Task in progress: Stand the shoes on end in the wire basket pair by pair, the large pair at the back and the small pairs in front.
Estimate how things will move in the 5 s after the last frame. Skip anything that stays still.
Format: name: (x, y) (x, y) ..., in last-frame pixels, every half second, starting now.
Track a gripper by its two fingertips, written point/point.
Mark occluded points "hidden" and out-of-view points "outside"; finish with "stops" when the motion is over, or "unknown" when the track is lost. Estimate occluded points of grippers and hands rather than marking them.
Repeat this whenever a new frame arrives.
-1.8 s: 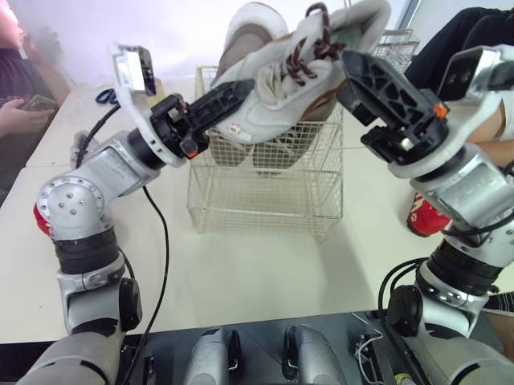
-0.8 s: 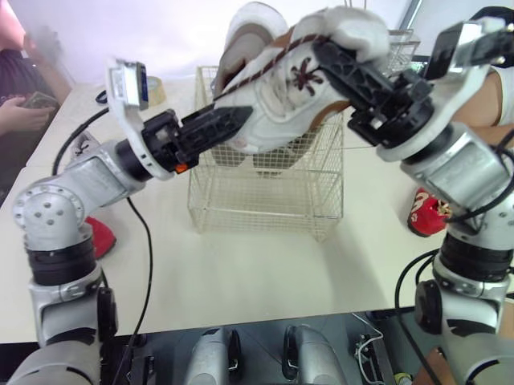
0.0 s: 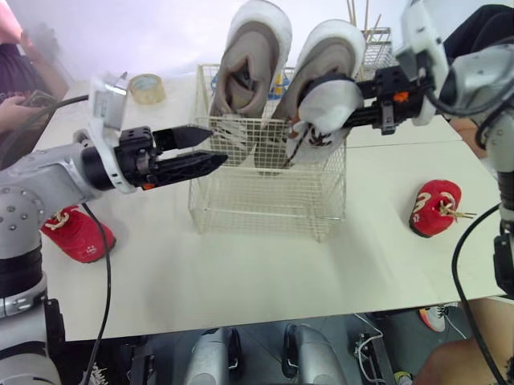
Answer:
small white shoe: (320, 122) (318, 135) (315, 147) (316, 152) (318, 151) stops
small white shoe: (88, 162) (88, 162) (88, 162) (88, 162) (88, 162) (88, 162) (88, 162) (88, 162) (84, 164) (80, 166) (105, 165)
left gripper: (228, 157)/(213, 132) (232, 160)/(216, 134) (237, 163)/(220, 135) (193, 162)/(183, 135) (118, 159)/(120, 133) (58, 160)/(71, 135) (62, 174)/(76, 150) (67, 176)/(82, 152) (71, 181)/(86, 167) (75, 178)/(87, 170) (99, 177)/(114, 169)
right gripper: (336, 125)/(333, 93) (329, 140)/(326, 104) (323, 155)/(318, 114) (314, 161)/(307, 114) (303, 161)/(294, 107) (295, 162)/(286, 101) (297, 161)/(292, 102) (299, 161)/(295, 101) (300, 162)/(299, 104) (301, 160)/(302, 101) (302, 160)/(303, 101)

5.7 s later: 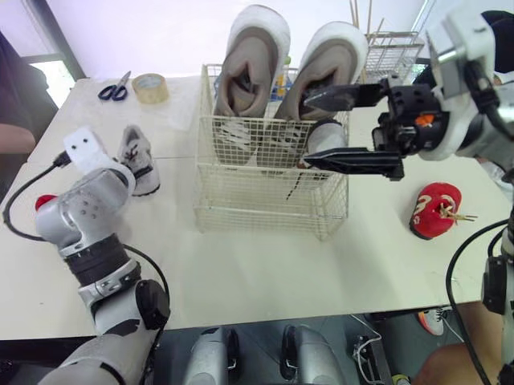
small white shoe: (139, 162) (149, 186) (147, 186) (144, 186) (132, 188) (127, 185) (154, 134) (181, 83) (206, 60) (222, 89) (224, 127)
large beige shoe: (245, 84) (245, 84) (245, 84) (245, 84) (245, 84) (245, 84) (245, 84) (245, 84) (249, 85) (255, 85) (255, 85)
left gripper: (133, 176)/(151, 168) (137, 202)/(149, 192) (114, 167)/(132, 148) (118, 181)/(136, 164) (122, 180)/(137, 166) (120, 168)/(134, 156) (135, 104)/(151, 96) (151, 39)/(168, 36) (170, 6)/(186, 14) (186, 40)/(200, 59) (196, 94)/(209, 109)
right gripper: (303, 159)/(304, 101) (301, 156)/(302, 98) (297, 156)/(298, 97) (297, 155)/(299, 97) (297, 157)/(302, 101) (300, 155)/(306, 100) (298, 152)/(303, 98) (297, 149)/(301, 96) (295, 150)/(298, 96) (293, 152)/(293, 97) (292, 149)/(289, 94)

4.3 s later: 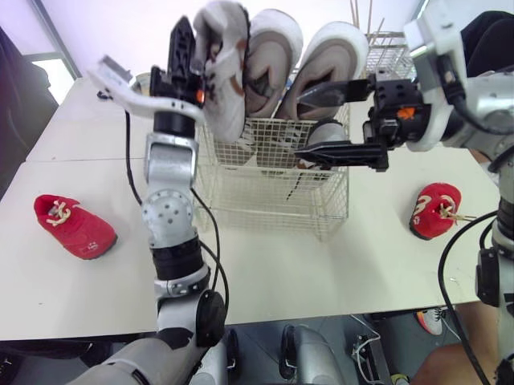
small white shoe: (221, 72) (222, 115) (227, 144) (232, 147) (232, 147) (232, 147) (232, 147) (232, 147) (232, 147) (231, 147) (225, 149)
small red shoe: (434, 209) (434, 209) (434, 209) (434, 209) (434, 209) (434, 209) (434, 209) (434, 209) (434, 209) (439, 179) (476, 57)
left gripper: (184, 16)/(198, 36) (190, 76)/(204, 93) (206, 120)/(217, 133) (226, 127)/(198, 127) (177, 109)/(151, 106) (218, 135)/(216, 103) (245, 151)/(244, 122) (256, 157)/(253, 128) (260, 157)/(254, 128) (252, 154)/(244, 127) (239, 126)/(233, 109)
right gripper: (294, 153)/(296, 99) (292, 150)/(289, 95) (292, 148)/(289, 94) (299, 154)/(300, 103) (307, 154)/(312, 107) (396, 106)/(429, 82) (425, 185)/(453, 181) (422, 213)/(453, 211) (413, 211)/(447, 207) (418, 185)/(448, 177) (444, 82)/(468, 59)

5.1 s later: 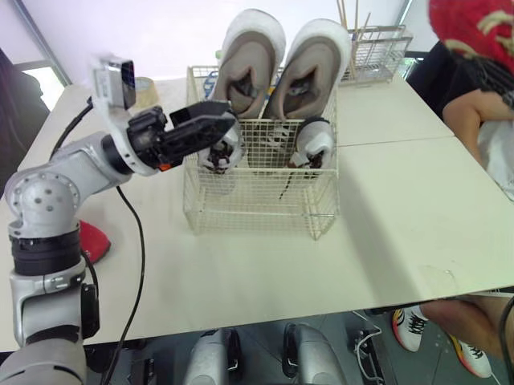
small red shoe: (486, 24) (357, 61) (310, 101) (279, 129) (262, 137) (263, 124) (261, 85) (258, 54) (254, 47) (262, 51) (280, 62)
left gripper: (236, 119)/(230, 104) (224, 115)/(226, 102) (213, 125)/(214, 110) (212, 132)/(210, 120) (230, 140)/(218, 134) (232, 131)/(221, 130) (228, 100)/(220, 110) (233, 67)/(226, 85) (231, 61)/(224, 81) (237, 66)/(230, 85) (239, 75)/(231, 89)
right gripper: (451, 55)/(474, 28) (351, 93)/(368, 52) (334, 121)/(338, 69) (319, 141)/(316, 83) (301, 152)/(295, 90) (312, 142)/(308, 77) (373, 87)/(374, 46) (331, 48)/(343, 58) (311, 22)/(314, 51) (301, 15)/(308, 53) (290, 36)/(305, 60)

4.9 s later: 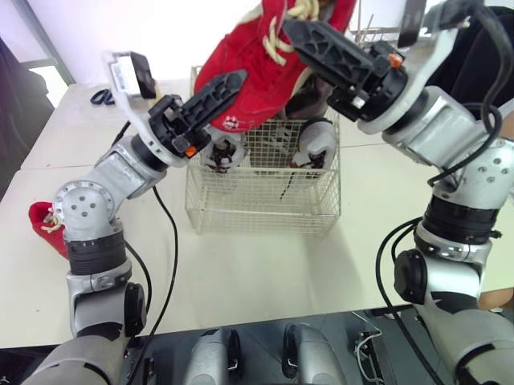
small red shoe: (271, 55) (303, 81) (335, 107) (325, 159) (308, 192) (298, 189) stops
left gripper: (247, 72)/(239, 90) (216, 81)/(209, 87) (186, 90)/(180, 84) (190, 97)/(182, 94) (202, 103)/(191, 102) (198, 102)/(188, 102) (158, 96)/(148, 96) outside (3, 228)/(0, 213) (31, 218)/(16, 205) (48, 218)/(29, 209)
right gripper: (283, 25)/(299, 55) (311, 68)/(321, 76) (340, 112)/(343, 98) (334, 164)/(333, 142) (317, 205)/(316, 169) (313, 204)/(307, 159) (313, 166)/(294, 103) (284, 178)/(257, 116) (266, 185)/(238, 126) (265, 186)/(241, 130) (266, 186)/(248, 129)

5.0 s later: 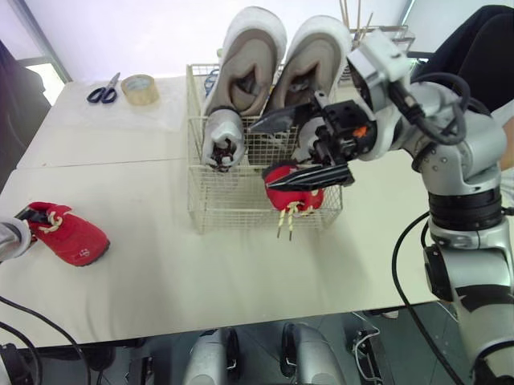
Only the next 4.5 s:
small white shoe: (226, 147) (226, 147) (226, 147) (230, 147) (234, 147) (237, 148) stops
small red shoe: (70, 234) (63, 234) (89, 83) (134, 105) (179, 127) (215, 147) (224, 179) (227, 189) (225, 188) (222, 186)
left gripper: (48, 218)/(29, 209) (55, 214)/(36, 213) (64, 48)/(45, 44) (114, 72)/(95, 67) (163, 96)/(145, 90) (202, 122)/(186, 113) (214, 171)/(207, 151) (223, 191)/(195, 167) (215, 199)/(182, 172) (204, 206)/(171, 176)
right gripper: (266, 186)/(248, 129) (264, 182)/(250, 125) (270, 172)/(266, 118) (280, 169)/(281, 118) (291, 166)/(296, 119) (298, 164)/(307, 120) (299, 168)/(307, 124) (300, 170)/(307, 125) (304, 173)/(311, 130) (309, 176)/(317, 136)

